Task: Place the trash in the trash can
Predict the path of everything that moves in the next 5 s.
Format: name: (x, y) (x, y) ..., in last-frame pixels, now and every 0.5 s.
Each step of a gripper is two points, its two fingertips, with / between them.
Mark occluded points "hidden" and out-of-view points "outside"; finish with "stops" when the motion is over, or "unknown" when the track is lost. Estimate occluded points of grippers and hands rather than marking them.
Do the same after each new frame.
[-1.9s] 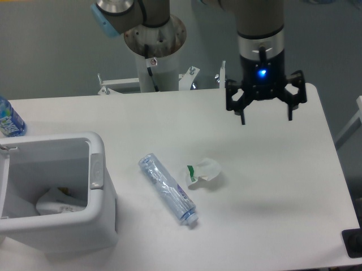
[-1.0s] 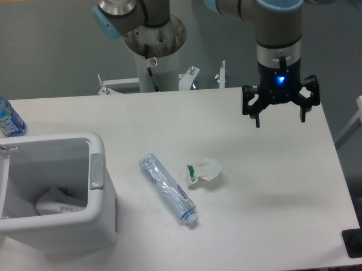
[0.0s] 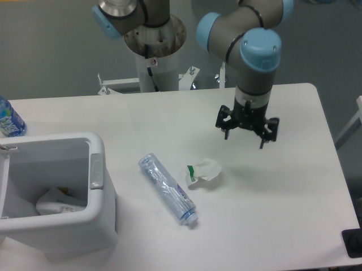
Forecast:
white and green crumpled wrapper: (204, 172) (204, 172) (204, 172) (203, 174) (215, 181) (231, 188) (183, 177) (62, 163) (64, 197) stops
gripper: (259, 144)/(227, 135) (242, 162)/(213, 150) (231, 176)/(205, 163) (216, 172)/(215, 171) (226, 167)/(226, 167) (245, 168)/(245, 168) (199, 145)/(199, 145) (63, 127)/(63, 127) (79, 133)/(31, 116) (171, 166)/(129, 164) (220, 194)/(190, 205)

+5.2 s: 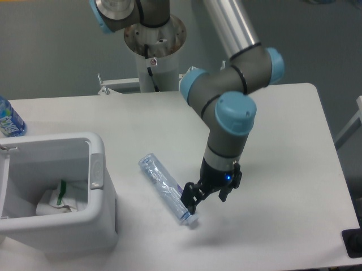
clear plastic bottle: (168, 189) (168, 189) (168, 189) (168, 189) (169, 189) (172, 186) (177, 182) (179, 176) (115, 169) (81, 180) (59, 186)
gripper: (223, 198)/(194, 210) (216, 208)/(188, 220) (209, 216)/(182, 228) (201, 219)/(184, 227) (199, 218)/(186, 224) (198, 219)/(188, 223) (212, 214)/(201, 219) (238, 202)/(224, 206) (149, 194)/(129, 195) (98, 204)/(76, 203) (109, 211)/(50, 207)

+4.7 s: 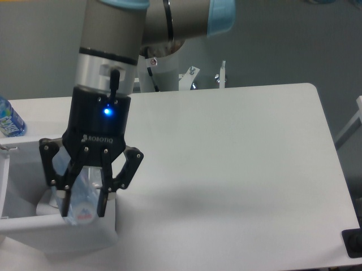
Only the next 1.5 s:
white and green crumpled wrapper: (64, 197) (70, 199) stops
clear plastic bottle: (76, 186) (51, 185) (43, 185) (43, 185)
gripper: (96, 212)/(70, 212) (117, 210)/(60, 207) (247, 188)/(198, 198) (277, 134)/(231, 134)

